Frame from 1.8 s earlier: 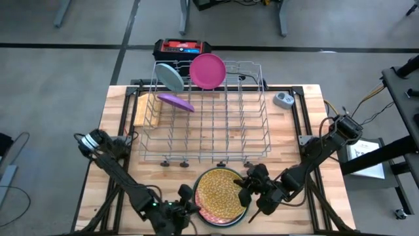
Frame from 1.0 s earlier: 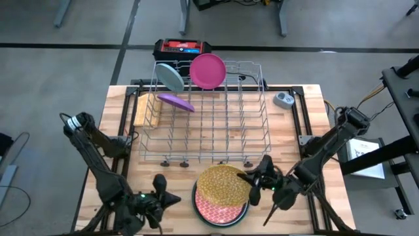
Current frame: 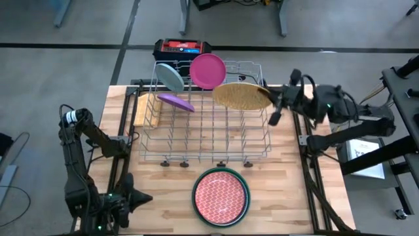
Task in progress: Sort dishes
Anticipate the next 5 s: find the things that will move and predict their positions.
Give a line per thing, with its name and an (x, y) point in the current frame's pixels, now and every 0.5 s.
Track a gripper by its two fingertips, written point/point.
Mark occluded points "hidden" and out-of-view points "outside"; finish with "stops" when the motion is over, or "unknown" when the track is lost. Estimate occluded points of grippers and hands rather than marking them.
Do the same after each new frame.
yellow patterned plate: (242, 96) (237, 92) (234, 92) (232, 97) (232, 100) stops
left gripper: (153, 197)/(153, 199) (153, 196)/(153, 197) (154, 196)/(154, 197) (155, 198)/(155, 199) (155, 198)/(155, 199) (155, 198)/(155, 199) (155, 198)/(155, 199) (160, 195)/(160, 197) (169, 191)/(169, 192) (175, 197)/(175, 198) (182, 203)/(182, 204)
right gripper: (258, 89)/(259, 92) (247, 84)/(248, 87) (239, 83)/(240, 86) (236, 88)/(236, 91) (233, 90)/(234, 93) (232, 88)/(235, 93) (234, 85)/(238, 92) (241, 88)/(245, 94) (253, 92)/(256, 98) (255, 122)/(256, 127) (250, 154)/(251, 159)

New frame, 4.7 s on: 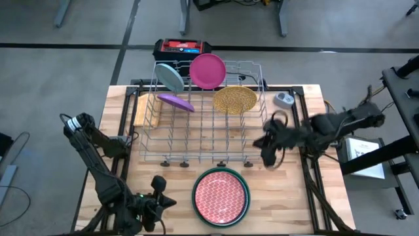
red patterned plate: (220, 197) (220, 197) (220, 197) (220, 197) (221, 197) (221, 197) (220, 197) (219, 196) (217, 195) (215, 194) (218, 186)
left gripper: (177, 202)/(177, 203) (185, 204)/(185, 205) (193, 205)/(193, 207) (199, 206)/(199, 207) (203, 204)/(203, 206) (206, 203)/(206, 204) (205, 204)/(205, 205) (204, 205)/(204, 206) (199, 208)/(199, 209) (194, 212)/(194, 213) (178, 214)/(178, 216)
right gripper: (253, 142)/(253, 146) (248, 163)/(249, 167) (243, 184)/(245, 189) (239, 197)/(242, 203) (238, 195)/(242, 202) (233, 191)/(240, 199) (230, 188)/(236, 194) (227, 185)/(231, 189) (225, 184)/(228, 187) (224, 184)/(227, 186) (228, 176)/(230, 178)

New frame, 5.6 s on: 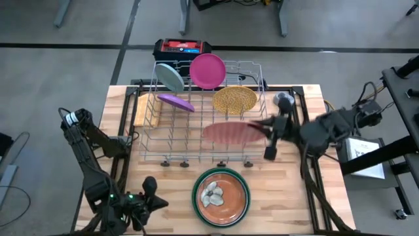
red patterned plate: (234, 133) (235, 109) (235, 104) (236, 104) (235, 105) (235, 109) (234, 112) stops
left gripper: (168, 203)/(168, 205) (168, 198)/(168, 199) (168, 193)/(168, 195) (168, 189)/(168, 191) stops
right gripper: (248, 125)/(251, 122) (244, 101)/(247, 98) (243, 96)/(246, 93) (243, 96)/(245, 94) (241, 97)/(243, 95) (239, 100)/(241, 98) (236, 103)/(238, 102) (235, 105)/(237, 102) (234, 106)/(238, 100) (240, 105)/(242, 98) (245, 103)/(247, 96)

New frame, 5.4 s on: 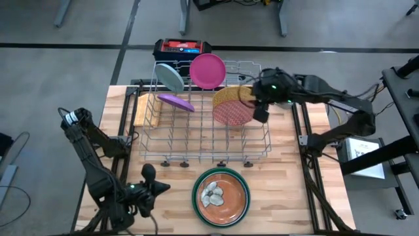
left gripper: (170, 186)/(170, 187) (178, 205)/(178, 206) (187, 213)/(187, 214) (195, 206)/(195, 208) (200, 204)/(200, 206) (201, 202)/(201, 203) (202, 200)/(202, 202) (204, 200)/(204, 201) (206, 200)/(206, 201) (207, 200)/(207, 201) (200, 200)/(200, 201)
right gripper: (249, 102)/(251, 94) (257, 141)/(259, 135) (259, 186)/(261, 179) (249, 207)/(253, 203) (245, 205)/(249, 202) (241, 202)/(246, 199) (238, 198)/(243, 197) (236, 194)/(241, 194) (235, 189)/(239, 191) (233, 187)/(237, 189) (231, 184)/(234, 186)

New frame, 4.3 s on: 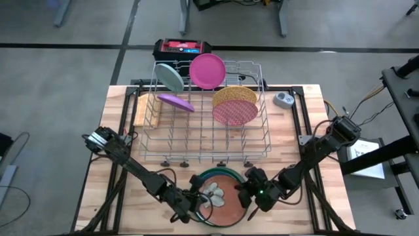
terracotta plate with white flower: (221, 200) (220, 201) (219, 193) (225, 170) (231, 141) (234, 125) (234, 118) (233, 118) (234, 121) (233, 122) (233, 125)
left gripper: (208, 199)/(208, 201) (206, 201)/(206, 203) (191, 197)/(191, 199) (177, 203)/(177, 205) (174, 203)/(174, 205) (175, 200)/(175, 201) (177, 193)/(177, 195) (177, 192)/(177, 193) (186, 182)/(186, 183) (197, 172)/(197, 173) (200, 169)/(200, 170)
right gripper: (234, 187)/(238, 189) (231, 186)/(234, 188) (230, 180)/(234, 182) (237, 159)/(240, 161) (242, 134)/(243, 133) (242, 120)/(244, 118) (240, 113)/(241, 112) (238, 113)/(239, 111) (237, 116)/(238, 114) (235, 118)/(237, 116) (235, 120)/(236, 118)

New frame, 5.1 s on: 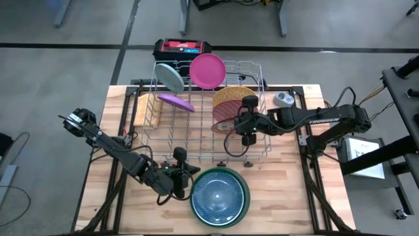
left gripper: (200, 168)/(200, 170) (200, 168)/(200, 170) (200, 168)/(200, 170) (200, 168)/(200, 170) (201, 167)/(201, 168) (198, 170)/(198, 172) (190, 190)/(190, 191) (187, 203)/(187, 204) (192, 205)/(192, 207) (195, 207)/(195, 208) (196, 207)/(196, 208)
right gripper: (234, 120)/(236, 118) (234, 120)/(235, 118) (233, 120)/(235, 116) (233, 120)/(236, 113) (235, 118)/(238, 110) (243, 121)/(245, 113) (252, 158)/(254, 152) (254, 188)/(257, 182) (247, 203)/(250, 198) (241, 207)/(245, 204) (240, 201)/(244, 202)

